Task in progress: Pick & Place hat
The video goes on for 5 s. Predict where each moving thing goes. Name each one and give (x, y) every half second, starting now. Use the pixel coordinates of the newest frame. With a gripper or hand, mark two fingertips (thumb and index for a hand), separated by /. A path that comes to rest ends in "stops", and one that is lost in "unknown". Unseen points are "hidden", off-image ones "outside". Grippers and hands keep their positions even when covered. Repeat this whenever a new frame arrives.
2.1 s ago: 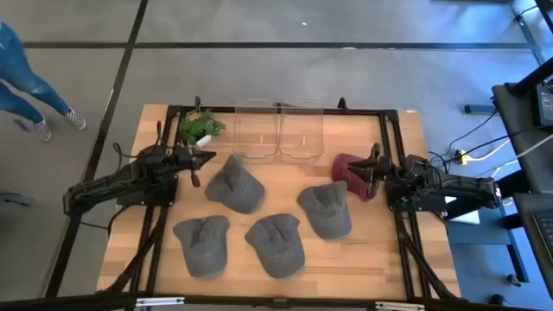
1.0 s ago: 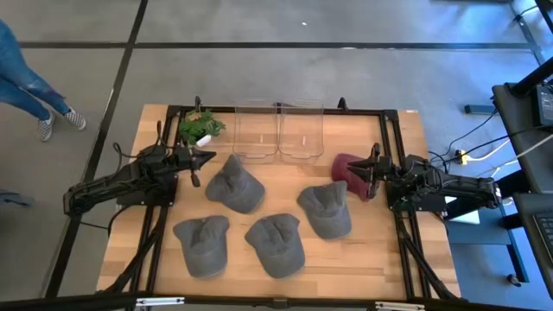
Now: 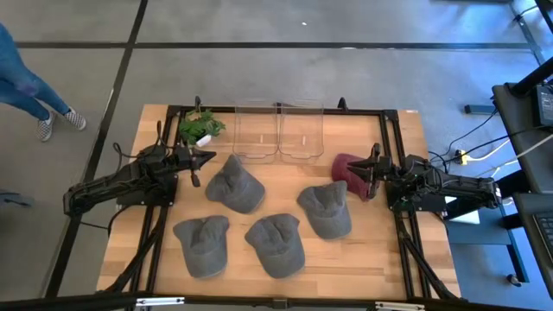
maroon baseball cap: (358, 175) (358, 175) (358, 175) (358, 175) (358, 175) (358, 175) (357, 175) (357, 174) (353, 164) (330, 139) (289, 148)
robot's left gripper: (216, 154)/(216, 154) (216, 154)/(216, 154) (215, 152)/(216, 152) (216, 152)/(216, 152) (216, 152)/(216, 152) (216, 152)/(216, 152) (216, 152)/(216, 152) (216, 153)/(216, 153) (216, 151)/(216, 151) (207, 140)/(207, 140) (206, 136)/(206, 137)
robot's right gripper: (347, 167)/(347, 164) (348, 161)/(349, 158) (360, 150)/(360, 139) (350, 145)/(360, 140) (346, 175)/(361, 175) (359, 183)/(376, 187) (361, 189)/(377, 192) (356, 186)/(368, 187) (362, 181)/(363, 181) (346, 146)/(346, 146) (303, 138)/(303, 138)

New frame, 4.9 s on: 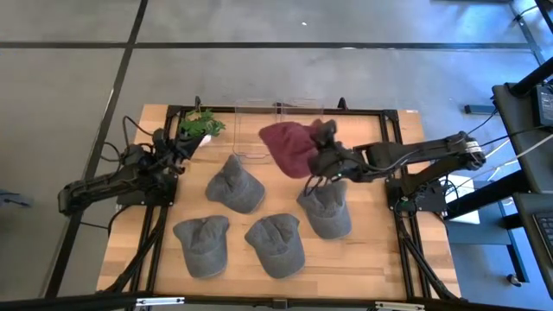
maroon baseball cap: (293, 147) (276, 151) (267, 151) (264, 150) (264, 149) (264, 148) (258, 142) (252, 133) (258, 134) (262, 133) (260, 124)
robot's left gripper: (204, 136)/(204, 137) (230, 132)/(229, 136) (256, 122)/(254, 130) (259, 130)/(258, 134) (261, 139)/(260, 142) (261, 136)/(261, 136) (258, 126)/(258, 126) (250, 106)/(250, 106) (260, 123)/(260, 123) (259, 118)/(259, 118) (256, 102)/(256, 102)
robot's right gripper: (310, 137)/(310, 137) (291, 141)/(290, 141) (283, 142)/(282, 142) (280, 141)/(280, 141) (279, 142)/(279, 142) (279, 142)/(278, 142) (284, 142)/(282, 135) (304, 148)/(308, 135) (288, 149)/(292, 136) (286, 140)/(291, 129) (287, 139)/(293, 128)

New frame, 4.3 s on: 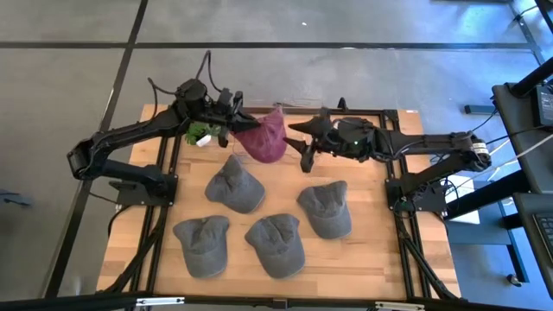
maroon baseball cap: (263, 136) (261, 127) (259, 118) (257, 111) stops
hand on the left: outside outside outside outside (275, 63)/(269, 69) (312, 55)/(306, 60) (366, 56)/(361, 61) (395, 54)/(391, 60) (410, 46)/(405, 51) (413, 38)/(408, 44) (415, 39)/(410, 45)
hand on the right: outside outside outside outside outside outside outside (485, 44)/(486, 49) (494, 44)/(496, 49) stops
robot's left gripper: (261, 124)/(261, 124) (255, 103)/(255, 103) (257, 101)/(257, 101) (258, 99)/(258, 100) (256, 93)/(256, 94) (255, 89)/(256, 95) (253, 76)/(256, 84) (269, 121)/(268, 129) (277, 158)/(274, 166) (278, 167)/(276, 176) (278, 167)/(276, 176)
robot's right gripper: (283, 138)/(288, 127) (286, 140)/(292, 129) (289, 141)/(295, 130) (291, 143)/(296, 132) (291, 143)/(296, 132) (291, 143)/(296, 132) (298, 154)/(302, 143) (309, 171)/(313, 160) (324, 182)/(327, 174) (336, 187)/(342, 185) (339, 190)/(348, 188)

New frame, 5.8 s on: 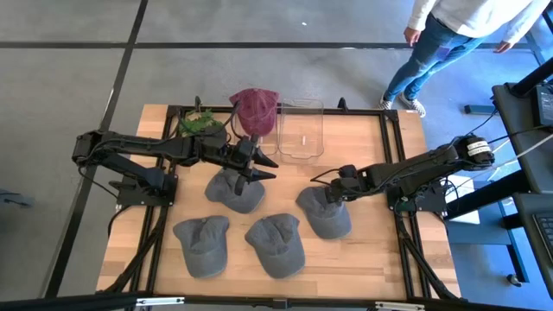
gray baseball cap: (326, 210) (328, 212) (327, 194) (313, 174) (302, 167) (292, 162) (288, 162) (282, 164) (275, 165) (275, 174) (279, 171)
hand on the left: (416, 41)/(411, 47) (416, 38)/(411, 44) (419, 37)/(413, 43) (442, 49)/(437, 54) (464, 65)/(459, 70) (485, 82)/(480, 85) (500, 90)/(495, 92) outside outside outside outside
hand on the right: (496, 48)/(493, 53) (497, 46)/(494, 51) (498, 44)/(495, 50) (504, 36)/(501, 41) outside outside outside outside outside outside outside
robot's left gripper: (278, 167)/(276, 176) (278, 167)/(276, 176) (279, 159)/(278, 169) (280, 152)/(280, 164) (279, 149)/(280, 160) (280, 147)/(280, 155) (280, 150)/(280, 154) (279, 153)/(279, 153) (273, 162)/(273, 162) (276, 173)/(276, 173) (276, 174)/(276, 174)
robot's right gripper: (335, 195)/(344, 194) (339, 194)/(340, 194) (333, 179)/(333, 179) (321, 156)/(321, 156) (308, 150)/(308, 149) (304, 146)/(304, 146) (300, 146)/(300, 146) (297, 167)/(298, 162) (303, 169)/(305, 153) (289, 175)/(287, 162) (283, 176)/(282, 168)

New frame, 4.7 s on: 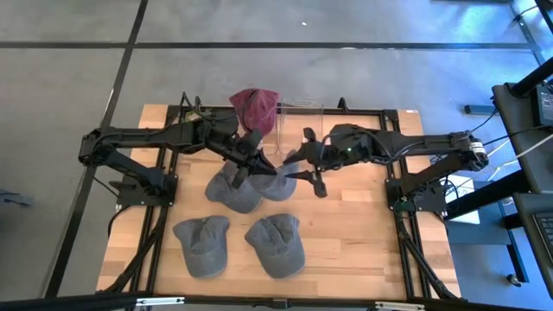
gray baseball cap: (275, 177) (281, 168) (287, 158) (298, 119) (301, 111) stops
hand on the right: outside outside outside outside outside outside outside outside outside (427, 75)/(429, 80) (369, 72)/(373, 77)
robot's left gripper: (276, 173)/(276, 173) (277, 172)/(277, 173) (266, 148)/(263, 155) (245, 136)/(244, 145) (244, 138)/(243, 147) (244, 141)/(243, 150) (244, 148)/(245, 156) (253, 175)/(254, 183) (252, 194)/(255, 202) (247, 197)/(251, 205) (247, 199)/(250, 206)
robot's right gripper: (285, 177)/(284, 164) (282, 172)/(282, 171) (293, 151)/(293, 151) (309, 102)/(309, 102) (310, 99)/(310, 99) (306, 101)/(306, 101) (310, 92)/(317, 84) (293, 145)/(296, 132) (291, 196)/(290, 184) (274, 223)/(272, 212) (266, 227)/(264, 216)

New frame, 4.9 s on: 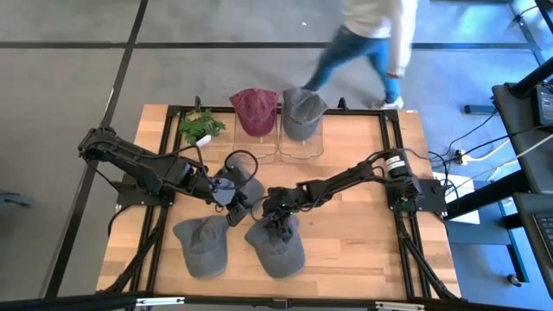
gray baseball cap: (277, 244) (280, 230) (283, 215) (288, 188) (294, 157) (300, 126) stops
hand on the right: (388, 75)/(392, 79) (292, 62)/(298, 65) (196, 48)/(203, 51) outside outside outside outside outside outside outside outside
robot's left gripper: (247, 199)/(250, 206) (247, 199)/(251, 206) (244, 184)/(248, 191) (243, 176)/(246, 183) (234, 157)/(237, 164) (226, 152)/(230, 159) (212, 156)/(219, 160) (215, 167)/(221, 169) (216, 177)/(222, 177) (215, 182)/(221, 182) (215, 181)/(216, 181)
robot's right gripper: (265, 227)/(263, 217) (268, 223)/(267, 219) (276, 204)/(276, 203) (301, 123)/(302, 122) (304, 102)/(305, 101) (303, 106)/(305, 103) (301, 107)/(307, 99) (288, 117)/(295, 105) (286, 124)/(292, 112) stops

